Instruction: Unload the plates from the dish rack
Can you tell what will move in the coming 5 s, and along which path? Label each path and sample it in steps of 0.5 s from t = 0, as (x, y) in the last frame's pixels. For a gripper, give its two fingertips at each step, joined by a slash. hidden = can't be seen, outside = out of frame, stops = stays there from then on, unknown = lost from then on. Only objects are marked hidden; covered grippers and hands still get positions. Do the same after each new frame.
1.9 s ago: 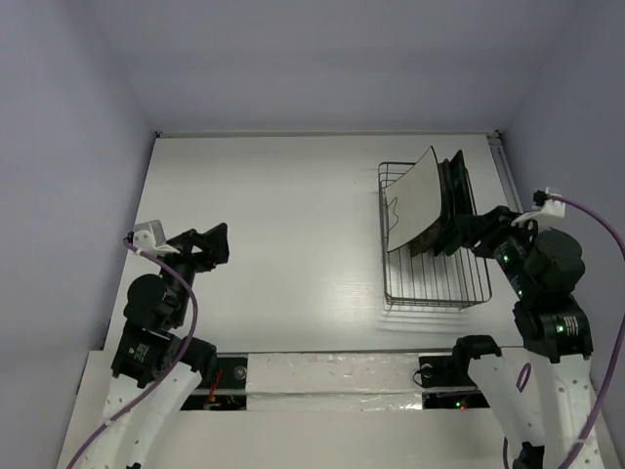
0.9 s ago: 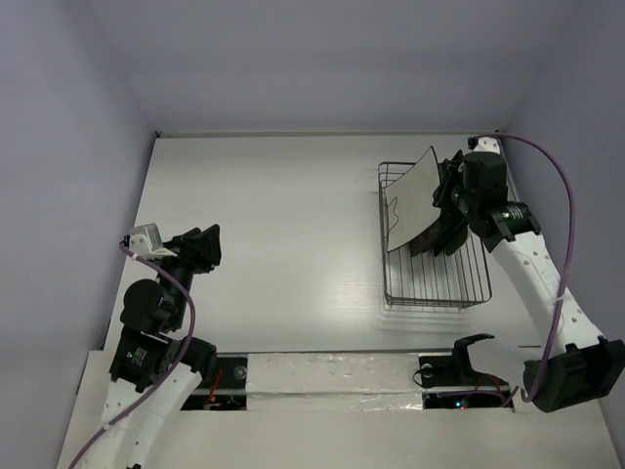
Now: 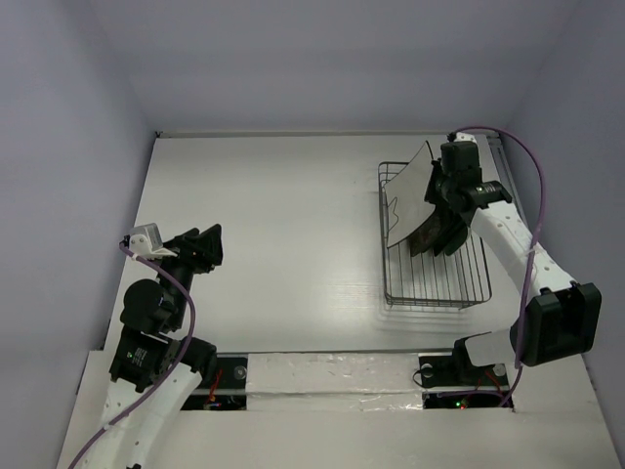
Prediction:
white square plate: (409, 194) (417, 194) (423, 167) (299, 174) (248, 183) (244, 199) (248, 207) stops
right gripper: (426, 200)/(433, 203) (434, 197)/(440, 200) (445, 175)/(450, 186) (324, 175)/(332, 183) (269, 180)/(278, 188) (257, 198)/(273, 209) (257, 210)/(282, 224) (300, 213)/(315, 217) (420, 202)/(431, 209) (429, 203)/(440, 208) (429, 203)/(441, 207)

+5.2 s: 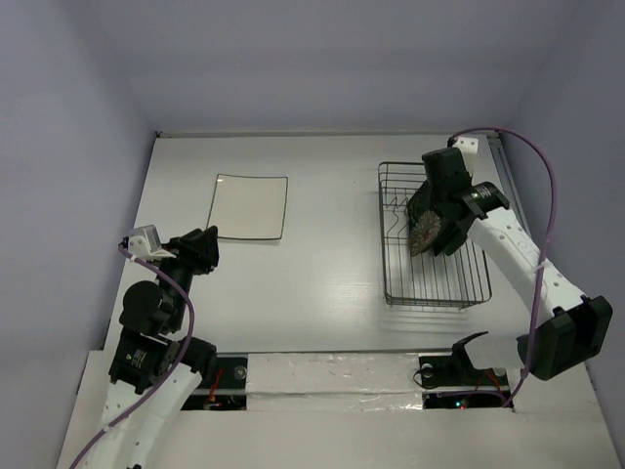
black floral square plate: (430, 208) (430, 208) (430, 206) (430, 196) (403, 166) (287, 181) (259, 193) (253, 200) (251, 204) stops
right gripper: (430, 202)/(441, 206) (429, 202)/(439, 205) (429, 200)/(437, 203) (435, 194)/(442, 198) (429, 180)/(435, 187) (316, 187)/(322, 194) (286, 200)/(293, 207) (278, 205)/(285, 214) (271, 201)/(280, 217) (316, 193)/(322, 206) (395, 194)/(404, 202)

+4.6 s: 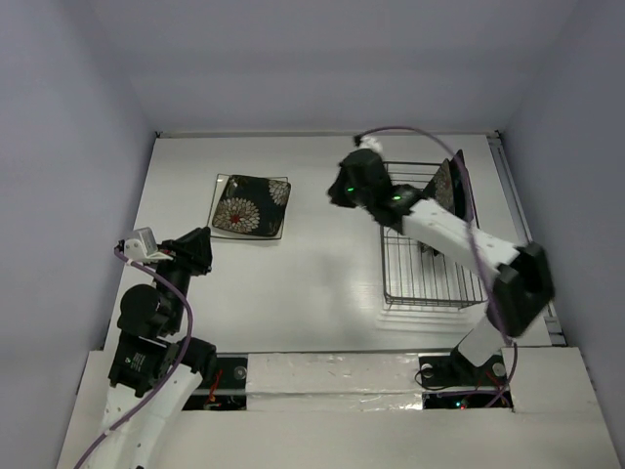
black floral square plate: (437, 205) (437, 205) (437, 205) (440, 200) (426, 172) (358, 173) (273, 190) (255, 194) (255, 201) stops
right gripper: (329, 191)/(334, 202) (411, 194)/(421, 202) (440, 197)/(450, 201) (440, 192)/(448, 195) (432, 178)/(439, 183) (372, 185)/(380, 191) (294, 200)/(302, 207) (275, 202)/(284, 211) (270, 204)/(283, 214) (303, 202)/(307, 216) (412, 197)/(422, 207)

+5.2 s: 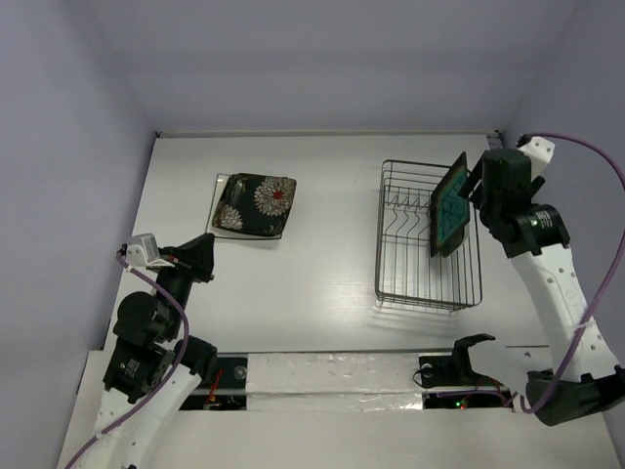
teal square plate with brown rim: (450, 204) (450, 204) (450, 204) (449, 200) (451, 189) (403, 179) (318, 187) (257, 192) (254, 197) (252, 201) (252, 201)
right gripper: (459, 194)/(475, 203) (451, 198)/(465, 205) (453, 196)/(463, 201) (446, 190)/(453, 193) (448, 179)/(455, 182) (413, 178)/(420, 184) (336, 189)/(343, 196) (278, 196)/(285, 205) (274, 203)/(282, 212) (270, 209)/(279, 219) (317, 196)/(327, 206)

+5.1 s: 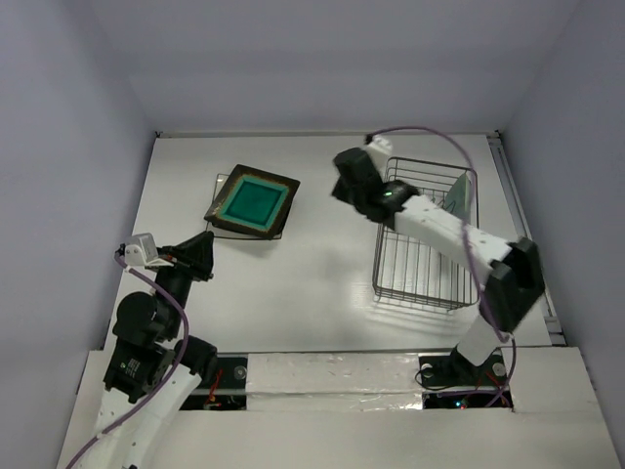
pale green rectangular plate: (456, 214) (456, 214) (456, 214) (457, 214) (466, 198) (469, 164) (373, 228) (299, 285) (301, 288) stops
left gripper: (206, 232)/(213, 233) (205, 234)/(215, 234) (204, 234)/(216, 234) (203, 234)/(217, 234) (203, 234)/(217, 234) (203, 234)/(217, 234) (204, 234)/(217, 234) (204, 234)/(218, 234) (203, 234)/(221, 234) (198, 235)/(226, 233) (195, 236)/(230, 233)
right gripper: (333, 192)/(344, 200) (441, 201)/(458, 209) (441, 207)/(457, 213) (444, 208)/(459, 213) (447, 198)/(459, 201) (450, 167)/(459, 171) (372, 229)/(379, 238) (312, 284)/(318, 297) (312, 289)/(320, 303) (298, 291)/(318, 306) (334, 264)/(340, 286)

